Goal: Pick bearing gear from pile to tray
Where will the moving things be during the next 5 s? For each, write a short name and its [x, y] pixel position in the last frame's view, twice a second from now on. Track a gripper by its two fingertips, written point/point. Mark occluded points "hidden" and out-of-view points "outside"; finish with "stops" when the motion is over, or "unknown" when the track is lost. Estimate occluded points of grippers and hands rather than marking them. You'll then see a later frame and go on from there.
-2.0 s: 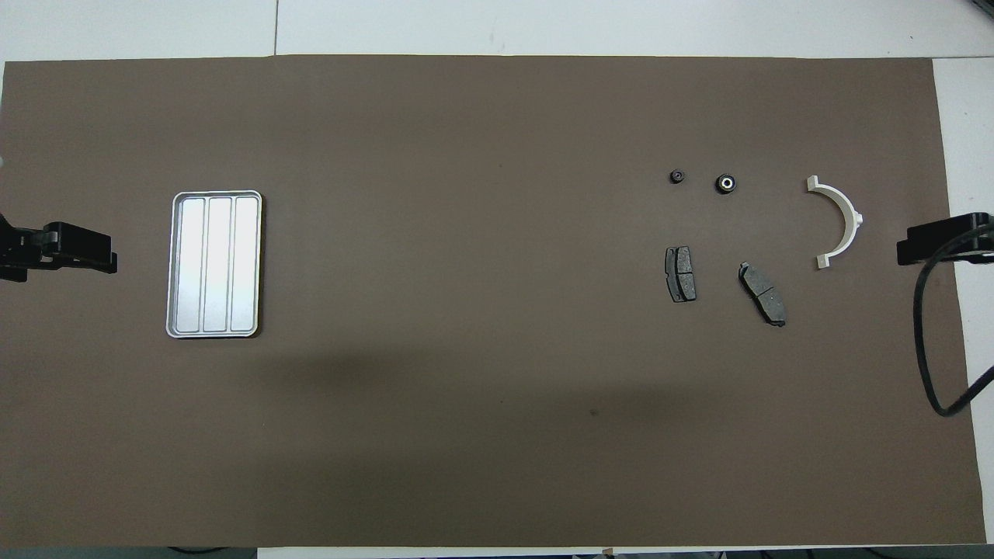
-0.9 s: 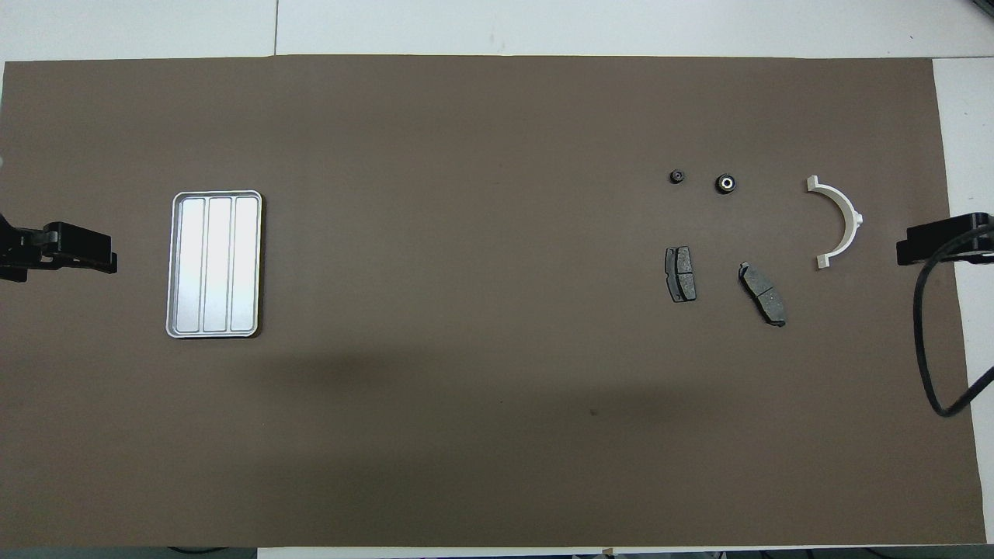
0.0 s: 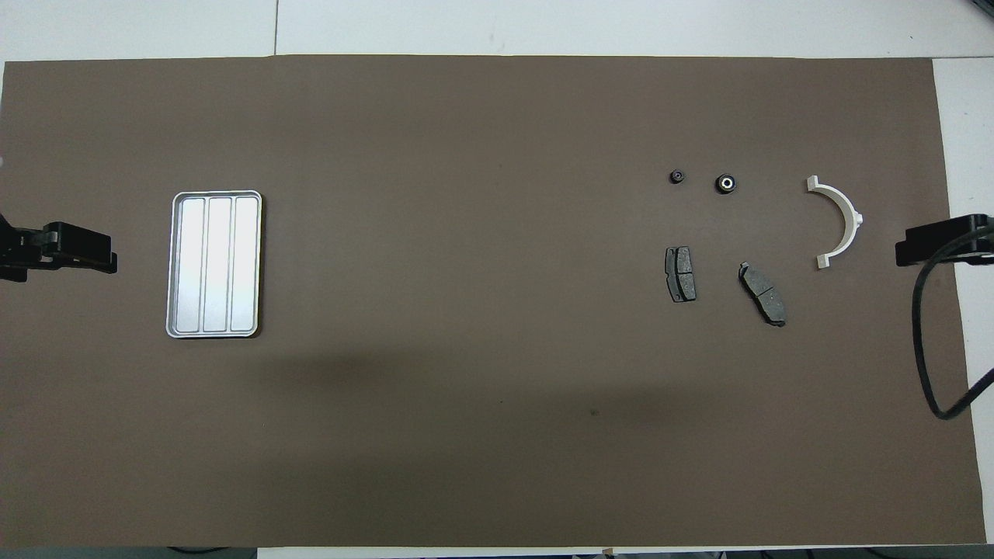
robot's right gripper: [989, 254]/[891, 254] [880, 234]/[799, 236] [793, 213]/[726, 212] [739, 194]/[681, 189] [717, 190]/[662, 185] [711, 186]/[657, 182] [704, 179]/[655, 174] [706, 181]/[659, 171] [701, 184]/[661, 175] [689, 180]/[675, 177] [692, 185]/[678, 182]

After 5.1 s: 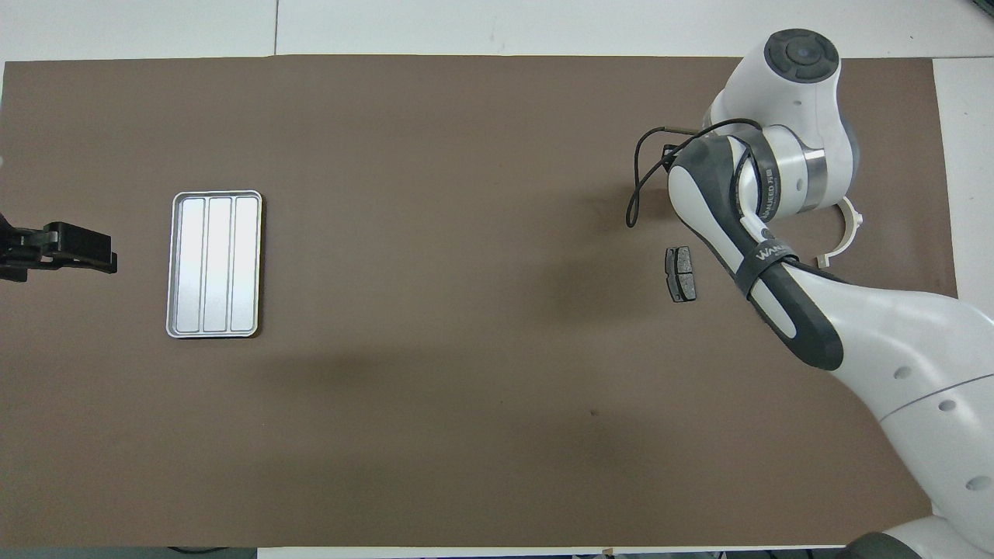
robot's left gripper: [108, 262]/[23, 271] [108, 262]/[23, 271] [108, 262]/[23, 271] [108, 262]/[23, 271] [108, 262]/[23, 271] [108, 262]/[23, 271] [109, 262]/[25, 270] [256, 239]/[186, 271] [459, 239]/[411, 271] [472, 241]/[428, 270] [469, 244]/[433, 268]
robot's right gripper: [697, 186]/[683, 183] [653, 199]/[635, 194] [474, 254]/[459, 244] [439, 269]/[428, 261] [446, 264]/[436, 256] [474, 269]/[448, 250] [623, 180]/[561, 157] [780, 143]/[713, 139] [773, 172]/[716, 166] [756, 175]/[703, 169] [747, 188]/[695, 182]

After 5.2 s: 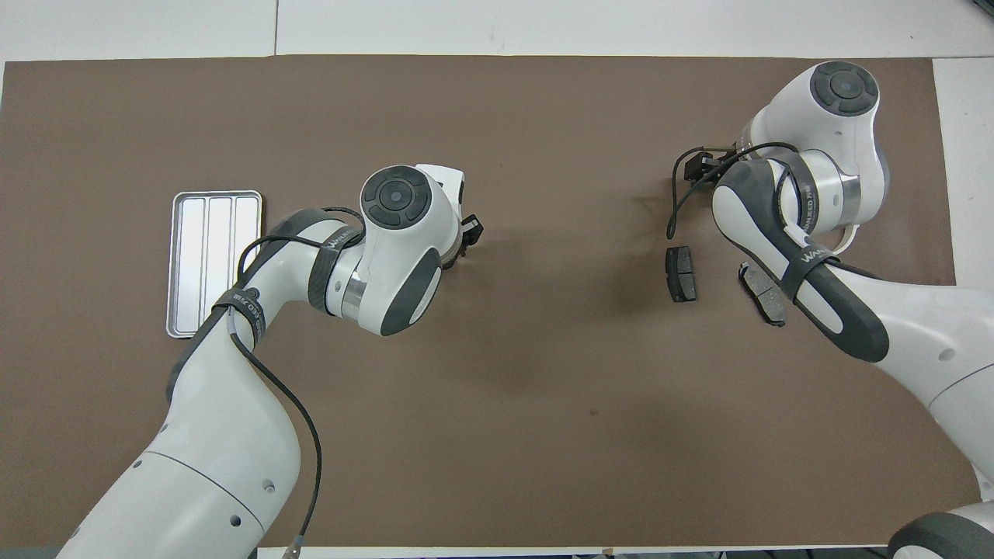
robot's left gripper: [461, 247]/[439, 263] [432, 252]/[420, 259] [274, 274]/[259, 279] [202, 288]/[187, 290] [216, 300]/[202, 302] [223, 300]/[207, 303] [238, 277]/[186, 289] [262, 269]/[210, 285] [335, 263]/[285, 286] [448, 245]/[402, 274] [459, 252]/[416, 279]
robot's right gripper: [749, 187]/[697, 182] [740, 184]/[713, 181] [738, 183]/[719, 181] [754, 183]/[728, 184] [557, 239]/[533, 228] [451, 273]/[434, 261] [456, 274]/[440, 263] [471, 276]/[439, 251] [547, 215]/[497, 181] [626, 181]/[570, 151] [724, 146]/[660, 139]

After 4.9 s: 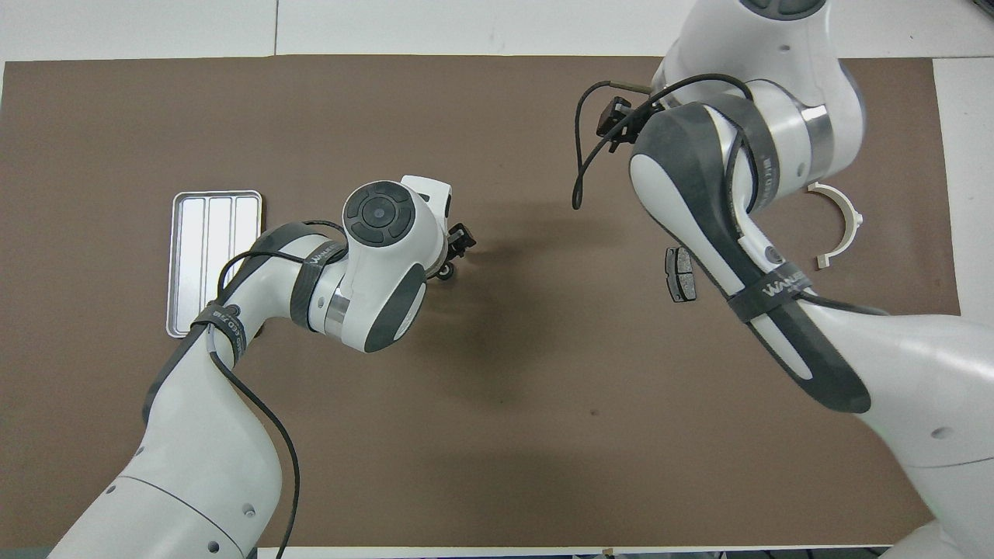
larger black bearing gear with silver centre: [444, 270] [444, 270] [444, 270] [356, 254] [213, 249] [205, 254] [216, 254] stops
robot's left gripper: [458, 250]/[413, 278] [457, 256]/[420, 280] [452, 260]/[430, 276] [369, 245]/[351, 255] [199, 244]/[179, 251] [221, 245]/[202, 250] [226, 243]/[207, 249] [232, 245]/[203, 254] [205, 240]/[146, 257] [136, 261]/[64, 282] [135, 265]/[62, 286]
robot's right gripper: [690, 159]/[628, 144] [815, 130]/[745, 142] [925, 165]/[839, 183] [952, 225]/[856, 234] [950, 254]/[855, 262] [927, 253]/[836, 261] [934, 256]/[842, 263] [919, 259]/[830, 263] [917, 257]/[828, 259] stops

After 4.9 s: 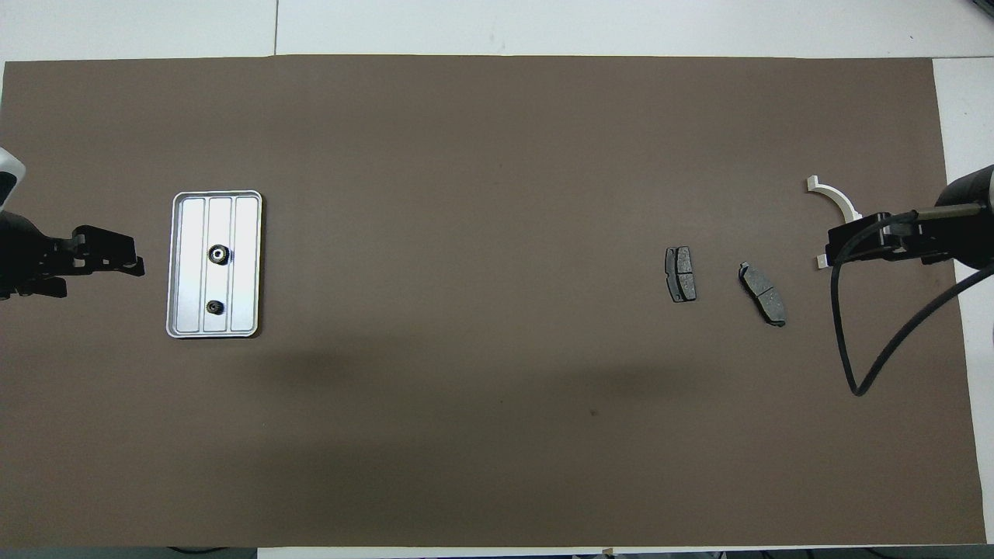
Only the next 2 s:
robot's left gripper: [135, 266]/[63, 286] [133, 271]/[54, 287] [108, 264]/[23, 281] stops

